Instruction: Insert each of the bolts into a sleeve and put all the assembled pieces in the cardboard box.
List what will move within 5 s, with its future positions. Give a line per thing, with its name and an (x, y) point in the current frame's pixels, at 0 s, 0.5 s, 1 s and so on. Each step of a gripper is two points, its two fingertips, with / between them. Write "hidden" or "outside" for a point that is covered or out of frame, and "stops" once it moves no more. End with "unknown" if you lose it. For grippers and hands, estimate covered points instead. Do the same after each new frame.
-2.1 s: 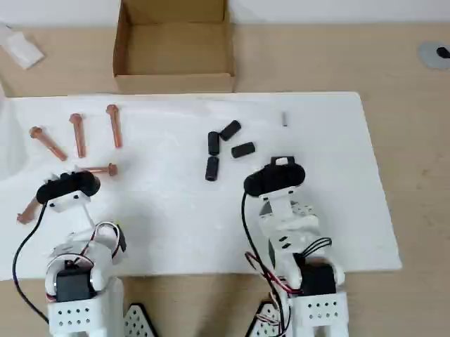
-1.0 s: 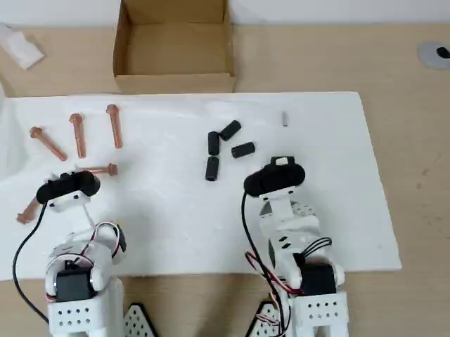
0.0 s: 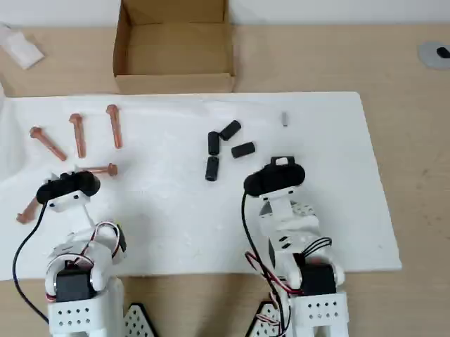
copper-colored bolt: (48, 143) (48, 143) (48, 143) (48, 143) (48, 143) (48, 143) (48, 143) (49, 143) (49, 141) (48, 132) (49, 136)
left gripper: (96, 220)/(107, 218) (86, 212)/(99, 210) (77, 204)/(90, 201) (64, 192)/(79, 187) (35, 161)/(54, 152) (32, 149)/(50, 139) (34, 144)/(52, 134) (38, 143)/(50, 135) (41, 140)/(48, 135) (39, 130)/(48, 125) (41, 132)/(50, 128)
right gripper: (268, 188)/(278, 186) (268, 188)/(278, 186) (268, 188)/(278, 186) (268, 185)/(279, 182) (270, 168)/(283, 163) (260, 154)/(275, 146) (249, 144)/(266, 134) (247, 145)/(265, 135) (244, 146)/(263, 137) (232, 147)/(251, 138) (220, 151)/(240, 144)

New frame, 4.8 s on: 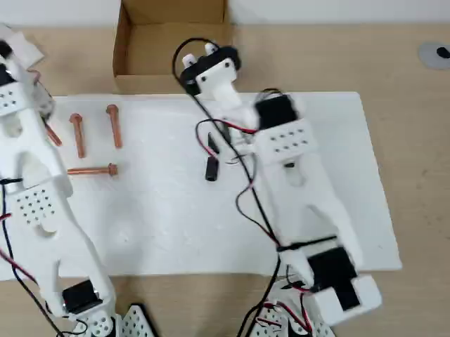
copper-colored bolt: (47, 126) (52, 152) (75, 173) (81, 181) (81, 181) (76, 180) (69, 180) (63, 179) (67, 171) (72, 161) (123, 145)
black sleeve: (212, 168) (212, 168) (212, 168) (212, 168) (212, 168) (214, 145) (218, 115) (221, 85) (226, 114) (233, 159) (206, 168)
left gripper: (39, 124)/(47, 119) (45, 144)/(55, 140) (69, 161)/(80, 160) (75, 168)/(86, 167) (75, 167)/(86, 167) (69, 168)/(81, 167) (62, 170)/(75, 167) (55, 172)/(69, 167) (59, 163)/(73, 158) (66, 152)/(79, 147) (115, 136)/(130, 133)
right gripper: (225, 147)/(245, 139) (212, 157)/(233, 151) (204, 166)/(226, 160) (203, 166)/(224, 162) (204, 168)/(220, 164) (207, 146)/(222, 142) (211, 118)/(226, 112) (214, 89)/(229, 83) (219, 118)/(235, 111) (224, 160)/(240, 154) (197, 171)/(214, 161)

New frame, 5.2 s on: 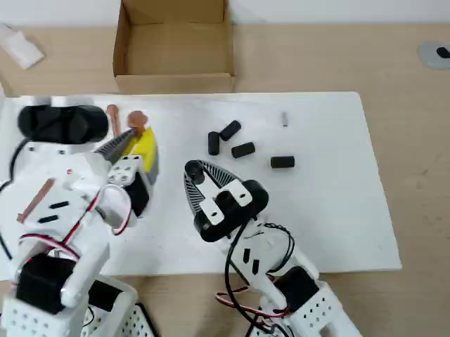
copper-colored bolt: (143, 139) (165, 136) (182, 136) (181, 143) (180, 150) (181, 154) (182, 153) (186, 157) (189, 167) (193, 177) (199, 176)
black sleeve: (195, 172) (195, 175) (194, 177) (193, 177) (192, 177) (192, 177) (193, 177) (194, 178) (195, 180) (195, 182) (200, 178)
left gripper: (135, 130)/(150, 127) (157, 125)/(172, 123) (174, 123)/(189, 121) (171, 130)/(186, 127) (168, 137)/(183, 134) (169, 142)/(185, 139) (171, 140)/(187, 137) (173, 144)/(190, 141) (173, 150)/(192, 151) (173, 156)/(195, 160) (134, 148)/(154, 151)

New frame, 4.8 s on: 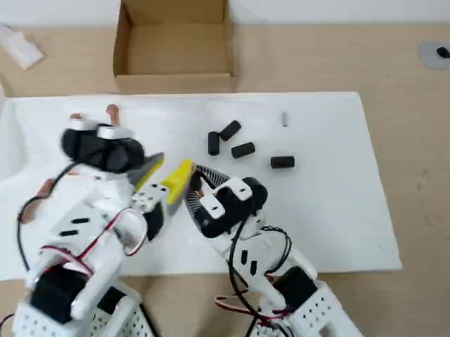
copper-colored bolt: (194, 178) (207, 172) (199, 83) hidden hidden hidden hidden hidden (210, 62) stops
black sleeve: (195, 181) (207, 173) hidden hidden hidden hidden hidden hidden hidden hidden hidden
left gripper: (164, 154)/(190, 159) (90, 139)/(100, 139) (77, 144)/(89, 142) (73, 138)/(84, 136) (71, 136)/(82, 134) (71, 136)/(82, 133) (70, 136)/(81, 133) (67, 133)/(82, 129) (54, 132)/(71, 126) (57, 130)/(74, 125) (67, 128)/(84, 123)
right gripper: (187, 182)/(202, 169) (198, 174)/(214, 162) (191, 88)/(207, 81) (191, 56)/(205, 51) (194, 50)/(208, 46) (199, 62)/(213, 58) (200, 65)/(213, 61) (204, 65)/(218, 62) (204, 69)/(218, 66) stops

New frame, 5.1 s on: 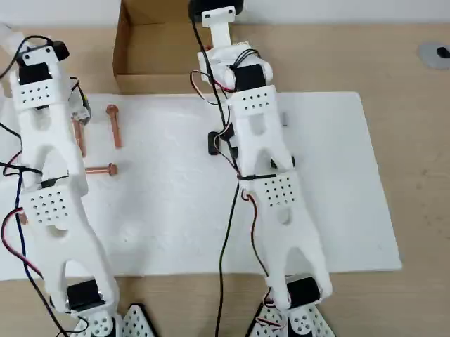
copper-colored bolt: (78, 135) (79, 135) (81, 135) (80, 136) (60, 119) (59, 146) (58, 167) (57, 171) stops
left gripper: (69, 127)/(86, 122) (73, 130)/(84, 127) (75, 129)/(84, 126) (73, 131)/(83, 128) (52, 111)/(63, 108) (50, 136)/(61, 133) (49, 156)/(60, 153) (48, 160)/(60, 156) (46, 164)/(59, 159) stops
right gripper: (204, 69)/(217, 67) (204, 69)/(217, 67) (204, 69)/(217, 67) (205, 87)/(224, 83) (198, 93)/(219, 89) (200, 98)/(221, 94) (201, 109)/(222, 105) (200, 137)/(220, 132) (199, 144)/(218, 139) stops

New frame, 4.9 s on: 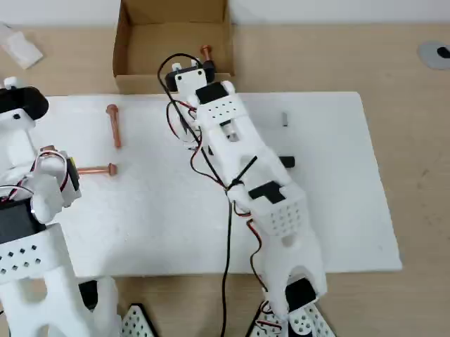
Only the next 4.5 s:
copper-colored bolt: (56, 174) (56, 174) (56, 174) (54, 171) (65, 162) (79, 154) (100, 148) (125, 142) (141, 145) (157, 148)
black sleeve: (211, 143) (207, 144) (204, 144) hidden hidden hidden hidden (201, 175) (197, 175) (193, 175)
left gripper: (46, 164)/(59, 159) (46, 164)/(59, 159) (46, 164)/(59, 159) (45, 161)/(58, 156) (57, 152)/(70, 148) (70, 145)/(84, 141) (89, 139)/(103, 136) (113, 134)/(128, 131) (128, 137)/(144, 133) (143, 139)/(161, 135)
right gripper: (197, 145)/(217, 139) (197, 144)/(213, 139) (197, 143)/(210, 139) (190, 120)/(204, 116) (204, 119)/(219, 113) (219, 142)/(234, 136) (212, 177)/(228, 168) (193, 179)/(209, 170) (189, 180)/(205, 169) (185, 180)/(201, 169)

